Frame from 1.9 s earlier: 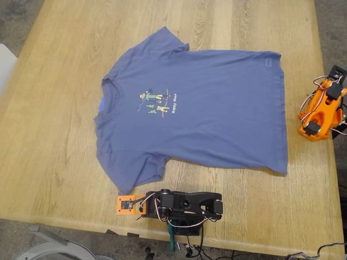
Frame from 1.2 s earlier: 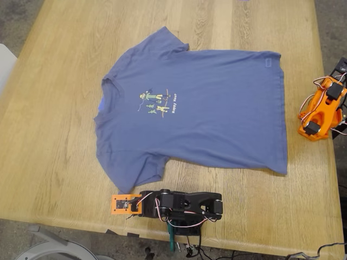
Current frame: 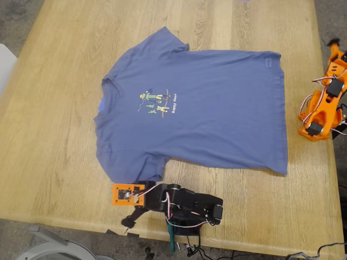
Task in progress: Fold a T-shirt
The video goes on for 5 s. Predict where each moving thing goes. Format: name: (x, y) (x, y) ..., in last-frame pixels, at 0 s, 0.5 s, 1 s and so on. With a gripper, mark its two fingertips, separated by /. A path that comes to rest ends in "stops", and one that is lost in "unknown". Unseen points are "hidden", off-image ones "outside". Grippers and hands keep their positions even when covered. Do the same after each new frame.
left gripper: (125, 223)/(134, 199) (129, 204)/(142, 183) (133, 186)/(149, 168) (134, 166)/(154, 152) (131, 149)/(150, 138) (116, 135)/(135, 124) (104, 132)/(122, 121) (94, 137)/(112, 126) (88, 141)/(106, 130) (98, 139)/(111, 130) (108, 136)/(114, 130)
right gripper: (333, 41)/(344, 56) (316, 53)/(327, 56) (299, 64)/(310, 57) (279, 79)/(287, 64) (250, 95)/(252, 81) (233, 104)/(233, 90) (226, 112)/(226, 99) (226, 118)/(225, 106) (226, 122)/(224, 110) (225, 123)/(224, 112) (220, 126)/(219, 114)

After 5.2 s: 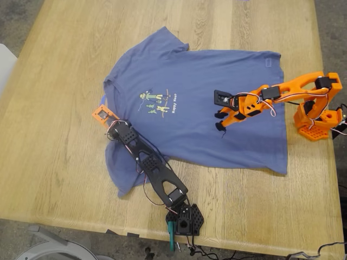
blue T-shirt: (191, 109) (192, 109) (193, 109) (193, 109) (193, 109) (193, 108) (192, 107) (195, 106) (201, 100) (211, 96) (223, 99)
left gripper: (111, 135)/(115, 131) (115, 132)/(119, 129) (116, 132)/(120, 129) (117, 132)/(121, 129) (121, 129)/(125, 126) (127, 125)/(131, 122) (133, 120)/(137, 118) (143, 111)/(146, 109) (166, 105)/(170, 104) (197, 106)/(201, 106) (239, 113)/(243, 115)
right gripper: (217, 127)/(216, 115) (213, 134)/(211, 121) (211, 136)/(209, 122) (209, 138)/(207, 123) (206, 137)/(204, 124) (202, 133)/(200, 125) (197, 130)/(196, 126) (200, 125)/(199, 121) (205, 111)/(204, 107) (213, 97)/(213, 94) (216, 92)/(216, 88)

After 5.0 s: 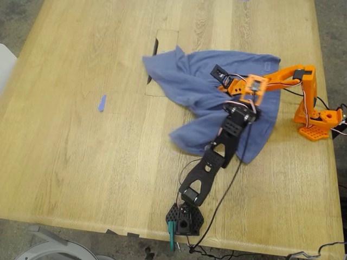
blue T-shirt: (223, 99) (226, 98) (227, 97) (227, 96) (227, 96) (226, 97) (226, 97) (225, 98) (224, 98) (220, 96) (217, 94)
left gripper: (239, 113)/(243, 115) (262, 125)/(266, 127) (259, 130)/(263, 133) (259, 130)/(270, 140) (257, 128)/(269, 144) (256, 129)/(265, 141) (255, 131)/(260, 137) (252, 129)/(255, 133) (248, 126)/(251, 130) (239, 119)/(243, 122) (232, 107)/(235, 110)
right gripper: (216, 92)/(216, 88) (219, 90)/(218, 86) (219, 91)/(219, 87) (219, 90)/(219, 86) (219, 90)/(219, 86) (219, 90)/(219, 86) (219, 90)/(219, 86) (220, 89)/(219, 86) (221, 88)/(220, 84) (219, 85)/(218, 81) (214, 82)/(214, 78)

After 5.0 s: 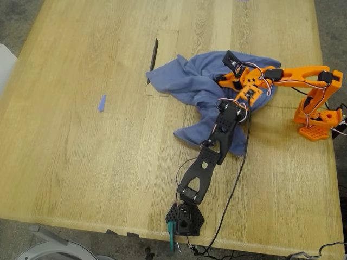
blue T-shirt: (217, 94) (212, 95) (207, 97) (201, 99) (197, 98) (194, 101) (197, 107) (205, 114) (217, 112) (227, 96) (238, 75)
left gripper: (232, 107)/(235, 110) (220, 101)/(224, 103) (207, 98)/(212, 100) (194, 99)/(199, 100) (184, 99)/(190, 100) (177, 101)/(183, 102) (176, 99)/(183, 100) (183, 100)/(190, 101) (189, 95)/(197, 97) (196, 83)/(204, 85) (206, 69)/(214, 72)
right gripper: (214, 82)/(214, 78) (210, 76)/(210, 71) (208, 69)/(209, 64) (209, 62)/(210, 56) (212, 55)/(213, 48) (219, 53)/(221, 45) (224, 56)/(227, 48) (241, 66)/(244, 57) (256, 59)/(260, 50) (269, 38)/(274, 30) (282, 15)/(288, 10)

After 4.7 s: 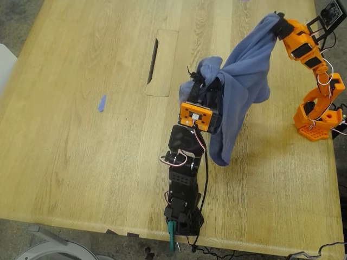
blue T-shirt: (232, 87) (241, 68) (245, 69) (249, 70) (252, 73) (248, 86) (236, 96) (228, 97) (218, 100) (210, 101) (202, 100)
left gripper: (199, 77)/(207, 80) (210, 63)/(219, 66) (216, 66)/(224, 69) (221, 68)/(229, 71) (224, 74)/(232, 77) (216, 93)/(222, 95) (205, 106)/(210, 108) (192, 107)/(198, 108) (175, 104)/(180, 104) (162, 102)/(167, 102) (151, 101)/(156, 100)
right gripper: (274, 26)/(280, 19) (287, 8)/(294, 3) (287, 7)/(294, 2) (287, 6)/(294, 1) (285, 9)/(291, 4) (270, 29)/(275, 23) (251, 44)/(255, 38) (233, 44)/(237, 38) (212, 49)/(216, 44) (194, 52)/(197, 47) (184, 50)/(187, 45)

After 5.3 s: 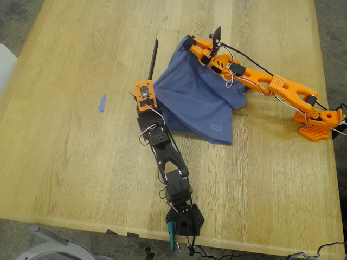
blue T-shirt: (196, 97) (194, 99) (201, 101) (208, 104) (212, 106) (212, 109) (214, 114) (216, 117) stops
left gripper: (144, 99)/(150, 98) (146, 104)/(152, 103) (161, 110)/(166, 109) (181, 116)/(187, 117) (198, 125)/(203, 126) (206, 133)/(211, 135) (199, 137)/(211, 141) (190, 136)/(213, 143) (198, 132)/(216, 138) (208, 125)/(219, 129) (211, 119)/(217, 121)
right gripper: (185, 44)/(188, 39) (183, 51)/(186, 45) (193, 50)/(195, 45) (214, 54)/(213, 49) (233, 61)/(231, 57) (245, 75)/(243, 71) (246, 85)/(244, 81) (245, 87)/(243, 83) (241, 86)/(240, 81) (234, 84)/(233, 79) (228, 85)/(227, 80)

